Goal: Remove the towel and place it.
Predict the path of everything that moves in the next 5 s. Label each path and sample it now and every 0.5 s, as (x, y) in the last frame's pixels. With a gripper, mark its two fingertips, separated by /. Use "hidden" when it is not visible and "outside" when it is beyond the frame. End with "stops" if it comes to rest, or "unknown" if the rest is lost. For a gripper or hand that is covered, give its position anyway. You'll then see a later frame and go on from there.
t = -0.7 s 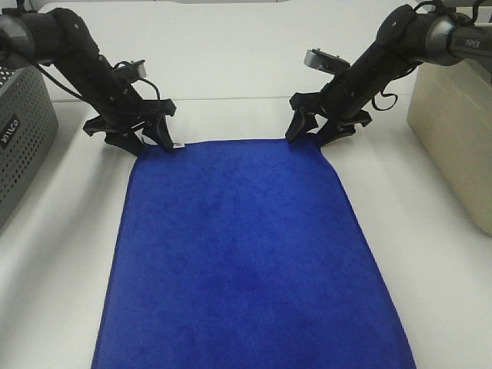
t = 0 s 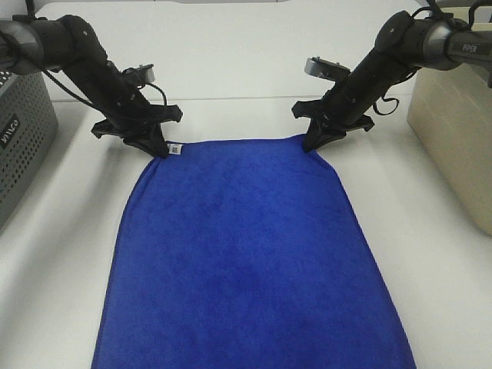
blue towel: (245, 264) (247, 255) (248, 247) stops
left gripper: (162, 157)/(167, 154) (164, 135)/(169, 132) (166, 114)/(171, 110) (175, 104)/(181, 99) (185, 103)/(191, 98) (188, 101)/(194, 97) (190, 100)/(196, 96) (185, 100)/(194, 94) (167, 94)/(187, 85) (135, 68)/(167, 62) (103, 41)/(146, 39)
right gripper: (304, 148)/(308, 151) (306, 124)/(311, 128) (308, 101)/(313, 105) (302, 92)/(307, 97) (294, 93)/(299, 97) (293, 95)/(298, 100) (294, 96)/(299, 101) (296, 94)/(304, 102) (304, 86)/(323, 96) (327, 58)/(359, 63) (351, 29)/(396, 30)

